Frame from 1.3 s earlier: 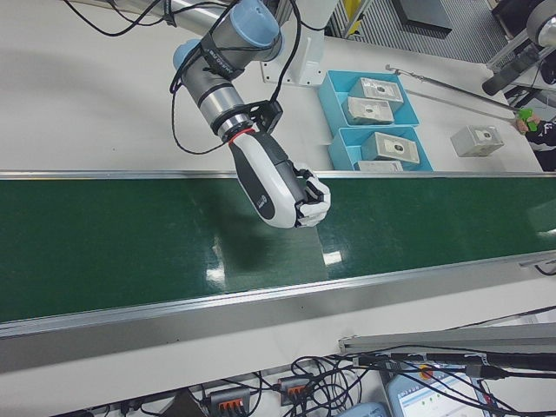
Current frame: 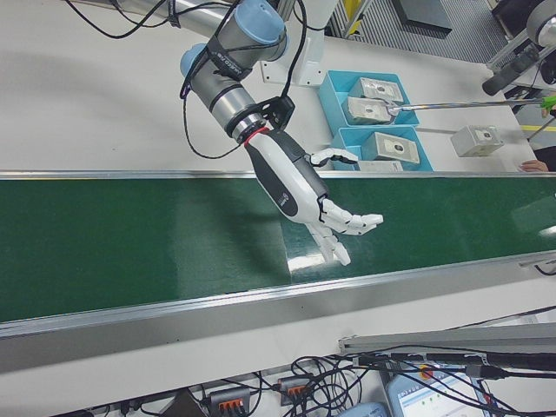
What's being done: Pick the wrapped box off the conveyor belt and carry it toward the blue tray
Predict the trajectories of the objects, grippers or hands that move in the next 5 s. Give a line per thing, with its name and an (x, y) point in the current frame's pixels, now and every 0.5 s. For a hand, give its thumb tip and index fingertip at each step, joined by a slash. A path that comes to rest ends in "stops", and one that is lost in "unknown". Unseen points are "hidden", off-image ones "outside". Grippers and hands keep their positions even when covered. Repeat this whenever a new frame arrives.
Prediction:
wrapped white box: hidden hidden hidden (554, 197) (554, 198) (554, 198) (553, 198) (548, 198) (541, 197) (535, 197) (530, 198)
metal reacher with green handle: (467, 106) (466, 104) (465, 103) (464, 102) (463, 102) (463, 102) (463, 83) (461, 85) (459, 97) (457, 106) (455, 103)
five-fingered robot hand: (357, 159)/(382, 219) (356, 154)/(381, 217) (356, 148)/(380, 215) (355, 142)/(379, 210) (350, 128)/(377, 197) (346, 115)/(375, 184) (342, 110)/(371, 179) (344, 123)/(369, 185) (347, 141)/(367, 192) (350, 153)/(366, 200) (354, 137)/(373, 204)
person's upper hand: outside outside outside (553, 102)/(547, 109) (554, 102)/(548, 109) (554, 103)/(548, 109) (553, 98)/(547, 104) (552, 100)/(546, 107) (551, 105)/(545, 113) (549, 109)/(544, 117) (541, 102)/(536, 110)

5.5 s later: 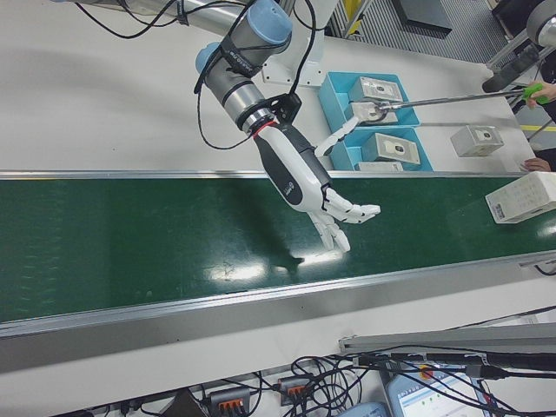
wrapped white box: (524, 198) (516, 198) (508, 198) (501, 198) (493, 199) (488, 199) (478, 199) (467, 199) (458, 200) (449, 200) (440, 200)
small white carton: (371, 116) (373, 115) (376, 115) (378, 115) (376, 115) (377, 114) (425, 97) (471, 96) (505, 113) (513, 123) (502, 129)
metal reacher with green handle: (453, 100) (464, 97) (475, 95) (483, 95) (476, 103) (470, 106) (488, 99) (514, 101) (541, 113) (549, 123) (542, 131)
five-fingered robot hand: (358, 119)/(380, 209) (362, 116)/(384, 202) (365, 112)/(389, 194) (368, 110)/(392, 188) (363, 111)/(385, 191) (365, 112)/(387, 189) (358, 152)/(387, 194) (364, 173)/(395, 205) (381, 171)/(407, 219) (392, 169)/(415, 224) (398, 167)/(418, 221)
person's upper hand: (533, 96)/(528, 103) outside outside outside (554, 97)/(551, 104) (540, 106)/(533, 112) (538, 113)/(531, 119) outside outside outside outside

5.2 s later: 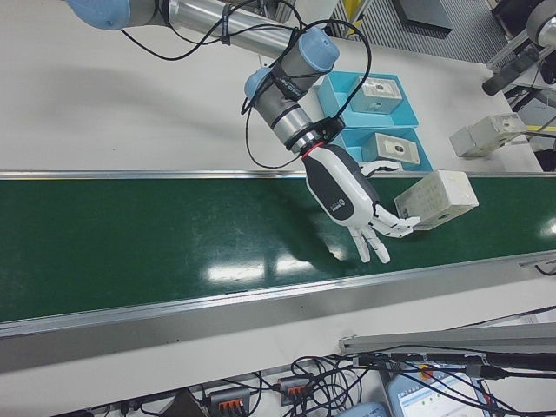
wrapped white box: (436, 200) (427, 200) (419, 201) (409, 199) (400, 196) (393, 191) (390, 182) (410, 149) (432, 115) (433, 118) (425, 118)
small white carton: (375, 95) (375, 95) (375, 95) (373, 95) (372, 96) (372, 98) (374, 100) (429, 93) (486, 86) (515, 102) (526, 112)
metal reacher with green handle: (539, 135) (516, 115) (494, 95) (485, 89) (476, 85) (463, 92) (463, 92) (506, 89) (550, 86) (554, 101) (543, 105)
five-fingered robot hand: (400, 166)/(420, 220) (400, 166)/(419, 217) (400, 166)/(418, 215) (400, 166)/(419, 215) (398, 166)/(419, 214) (387, 163)/(415, 204) (378, 157)/(407, 192) (401, 124)/(427, 159) (425, 90)/(449, 126) (427, 96)/(451, 128) (425, 101)/(452, 131)
person's upper hand: outside outside (551, 109)/(543, 116) outside outside (540, 97)/(532, 104) (540, 96)/(533, 103) outside outside outside outside

